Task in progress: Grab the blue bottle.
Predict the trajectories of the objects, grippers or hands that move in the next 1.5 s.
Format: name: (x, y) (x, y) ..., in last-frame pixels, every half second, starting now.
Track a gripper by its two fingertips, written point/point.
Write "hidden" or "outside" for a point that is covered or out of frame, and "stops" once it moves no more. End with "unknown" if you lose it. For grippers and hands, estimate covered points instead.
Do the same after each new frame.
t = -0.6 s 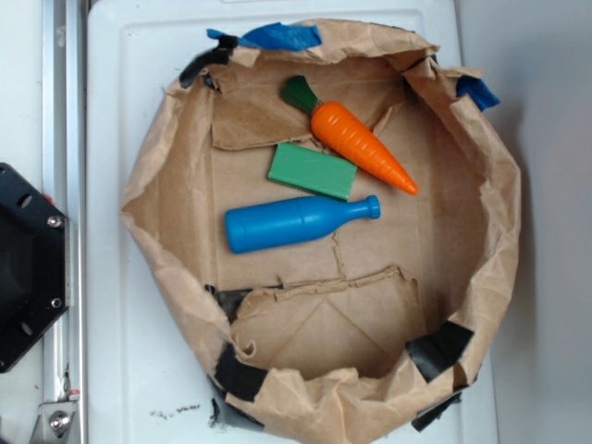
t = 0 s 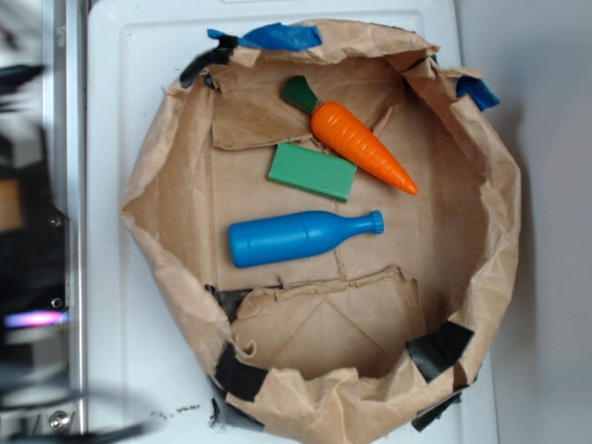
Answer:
blue plastic bottle: (300, 236) (300, 236) (299, 234) (295, 221)
robot's right gripper: (55, 177)/(63, 325) (276, 150)/(304, 263) (271, 147)/(298, 233) (288, 172)/(305, 231)

